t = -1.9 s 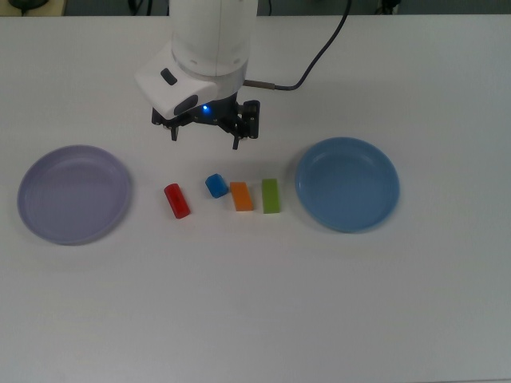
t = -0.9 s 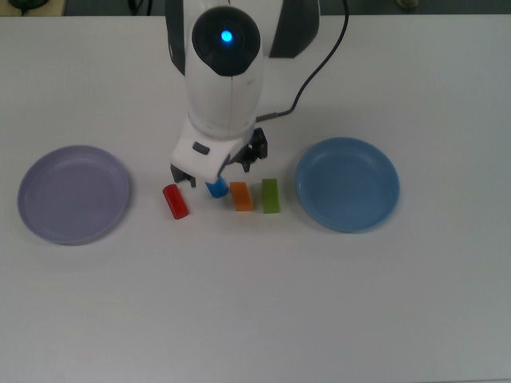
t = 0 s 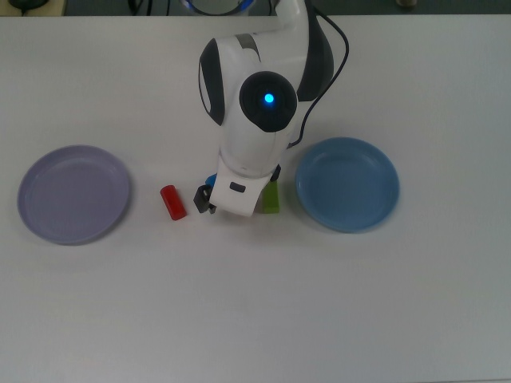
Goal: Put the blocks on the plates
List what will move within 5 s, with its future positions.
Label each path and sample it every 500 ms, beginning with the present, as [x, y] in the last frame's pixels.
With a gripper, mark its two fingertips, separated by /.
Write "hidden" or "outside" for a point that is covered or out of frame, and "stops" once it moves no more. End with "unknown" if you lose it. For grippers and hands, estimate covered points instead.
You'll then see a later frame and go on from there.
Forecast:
orange block: hidden hidden [239, 199] [251, 197] [286, 190] [318, 186] stops
gripper: [212, 209]/[254, 191] [219, 210]/[258, 191] [226, 207]/[247, 198] [229, 208]/[244, 202] [281, 193]/[296, 187] [308, 188]/[322, 183] [315, 189]/[331, 183] [297, 188]/[338, 177] [228, 192]/[276, 192] [231, 190]/[278, 196] [240, 189]/[286, 197]

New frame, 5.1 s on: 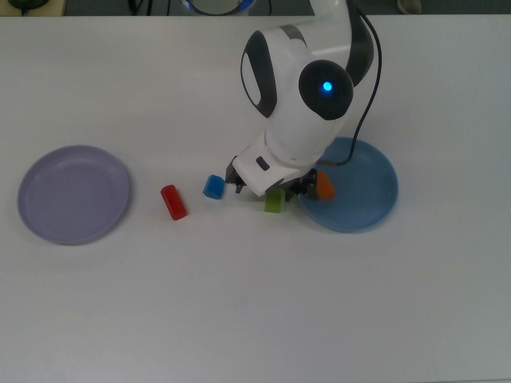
green block: [275, 195] [275, 195] [271, 195] [274, 191] [272, 190] [264, 189] [268, 188] [312, 180] [341, 173] stops
gripper: [240, 190]/[286, 197] [241, 191]/[283, 198] [244, 193]/[278, 199] [240, 190]/[285, 197] [243, 190]/[284, 196] [254, 194]/[270, 196] [254, 197]/[270, 199] [306, 183]/[323, 183] [331, 177]/[347, 176] [328, 179]/[357, 177] [253, 173]/[302, 181]

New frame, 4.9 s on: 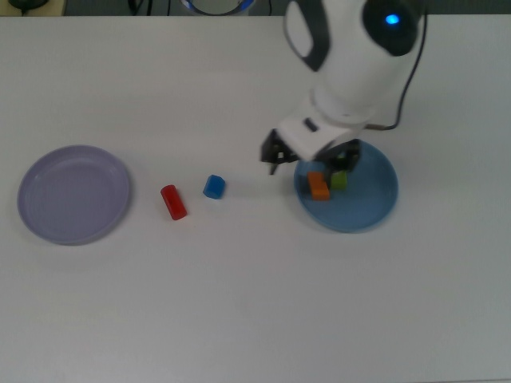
red cylinder block: [174, 203] [174, 203] [173, 203] [171, 203] [164, 205] [59, 180] [54, 201] [54, 203] [49, 198] stops
gripper: [281, 171]/[330, 176] [192, 179]/[237, 195] [147, 198]/[192, 211] [159, 206]/[184, 212] [155, 210]/[173, 214] [58, 184]/[77, 192] [42, 185]/[77, 197] [70, 193]/[120, 207] [178, 186]/[225, 197] [201, 182]/[244, 192] [212, 187]/[233, 191]

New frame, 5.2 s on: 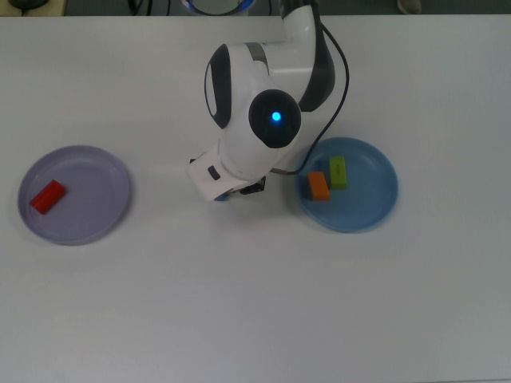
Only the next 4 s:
blue cube: [221, 189] [137, 194] [87, 202] [95, 211] stops
gripper: [209, 188]/[226, 192] [128, 191]/[147, 198] [79, 197]/[98, 204] [64, 190]/[105, 205] [92, 178]/[144, 192] [161, 176]/[216, 182] [180, 177]/[235, 181] [184, 177]/[239, 181] [197, 176]/[251, 178]

